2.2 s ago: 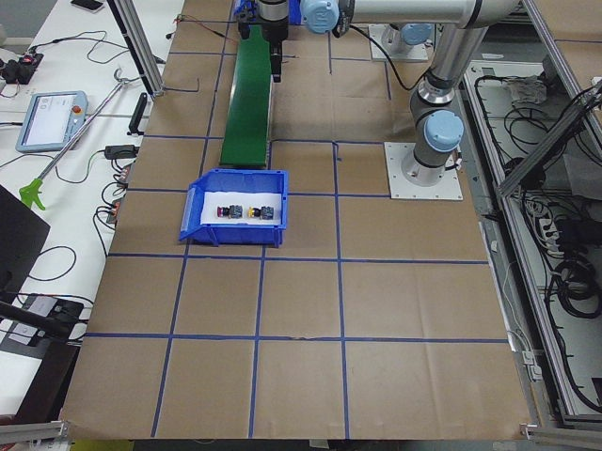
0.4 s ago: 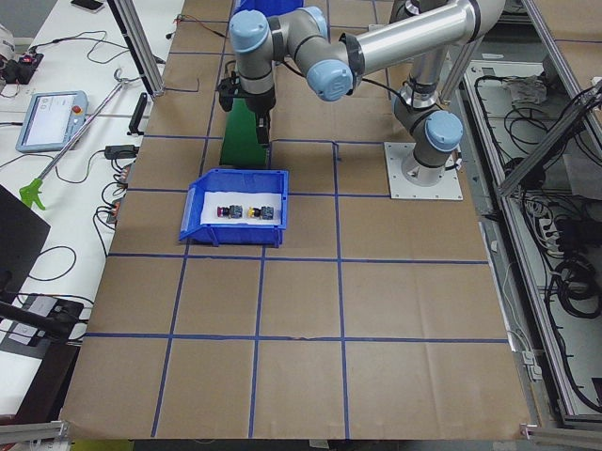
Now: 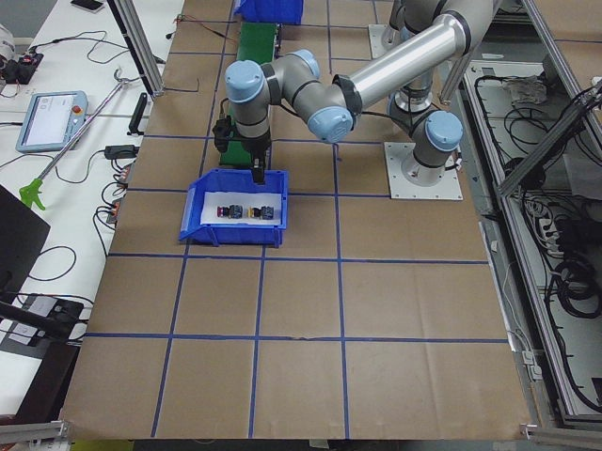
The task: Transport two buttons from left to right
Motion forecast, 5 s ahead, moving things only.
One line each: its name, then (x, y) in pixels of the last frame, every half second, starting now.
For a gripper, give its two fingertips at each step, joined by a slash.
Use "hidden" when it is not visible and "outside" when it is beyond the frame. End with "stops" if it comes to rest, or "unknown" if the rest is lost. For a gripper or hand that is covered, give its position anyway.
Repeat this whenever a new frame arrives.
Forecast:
yellow push button: (261, 212) (261, 212) (261, 212) (261, 212) (261, 212) (257, 204) (250, 188) (239, 164) (239, 142) (239, 121) (242, 117)
robot's left gripper: (262, 183)/(263, 158) (256, 200)/(257, 175) (258, 215)/(259, 192) (264, 224)/(264, 201) (263, 225)/(264, 205) (258, 215)/(259, 205) (254, 197)/(255, 186) (243, 173)/(243, 162) (239, 134)/(238, 124) (240, 122)/(239, 114) (245, 125)/(245, 117)

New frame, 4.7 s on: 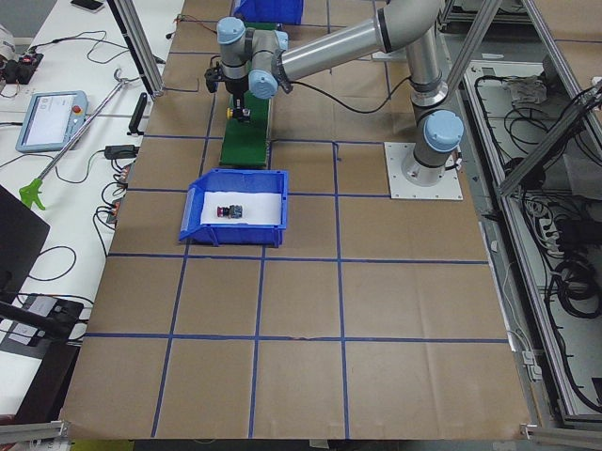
yellow push button: (239, 114) (244, 119) (246, 118) (247, 114) (247, 110) (247, 107) hidden hidden (249, 90) (250, 88) (250, 84)
robot's left gripper: (241, 122)/(241, 114) (247, 126)/(247, 119) (247, 127)/(245, 112) (242, 114)/(240, 96) (236, 117)/(235, 97) (230, 153)/(231, 130) (218, 191)/(222, 166) (222, 203)/(226, 178) (229, 215)/(232, 191) (233, 222)/(236, 199) (232, 221)/(234, 203)

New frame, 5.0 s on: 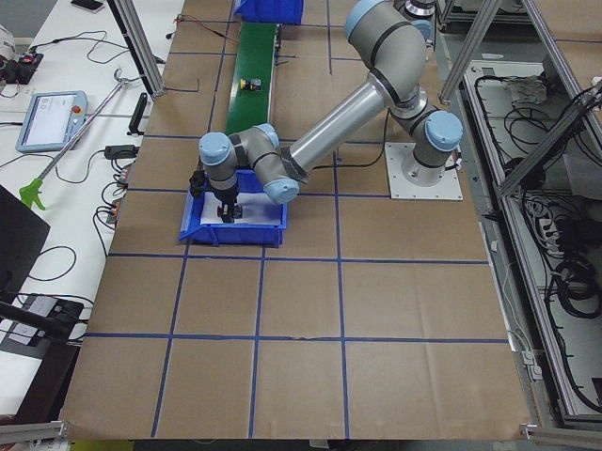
yellow push button: (250, 85) (250, 80) (251, 77) (251, 74) hidden hidden hidden hidden hidden hidden (255, 46)
red push button: (229, 211) (226, 208) (225, 191) (227, 169) (232, 143) (237, 117) (241, 126) (243, 125) (244, 121) (244, 117) (245, 112)
robot's left gripper: (232, 221)/(234, 203) (228, 216)/(230, 206) (226, 203)/(227, 192) (229, 179)/(231, 168) (229, 140)/(230, 130) (240, 123)/(239, 114) (245, 133)/(244, 125) (242, 130)/(240, 113) (246, 104)/(247, 86) (262, 85)/(265, 66) (274, 83)/(276, 63)
robot's right gripper: outside outside outside outside outside outside outside outside outside (281, 5)/outside (259, 19)/(260, 6)

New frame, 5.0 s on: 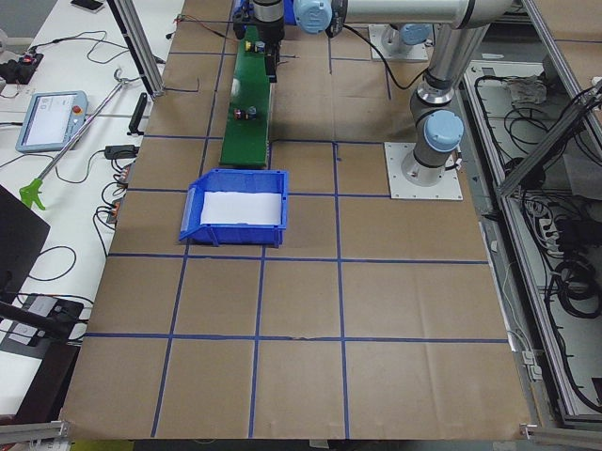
red push button: (245, 113) (245, 108) (246, 104) (247, 100) (247, 96) (248, 92) (248, 88) (249, 84) (249, 80) (250, 76) (250, 72)
robot's right gripper: (261, 18)/(262, 6) (252, 35)/(252, 22) (257, 44)/(257, 32) (258, 47)/(259, 36) (256, 25)/(257, 19) outside outside outside (285, 3)/outside (286, 8)/(285, 3) (286, 2)/outside

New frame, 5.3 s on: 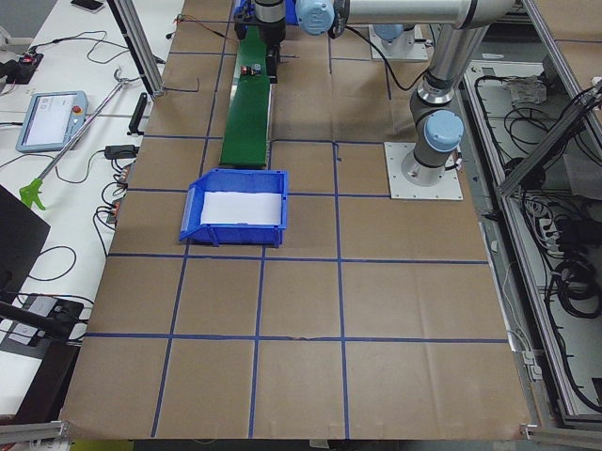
red push button: (250, 70) (251, 66) (252, 62) (252, 58) (253, 54) (253, 51) (254, 48) hidden hidden hidden hidden
robot's right gripper: outside outside outside outside (269, 14)/(270, 2) (257, 32)/(259, 21) (255, 47)/(256, 35) (258, 53)/(259, 42) (258, 36)/(259, 31) outside outside

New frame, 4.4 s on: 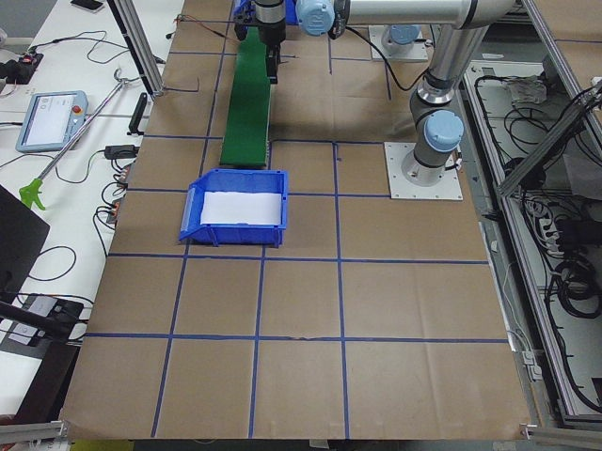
robot's right gripper: outside outside outside (264, 0)/outside (268, 4)/outside (266, 0)/outside outside outside outside outside outside

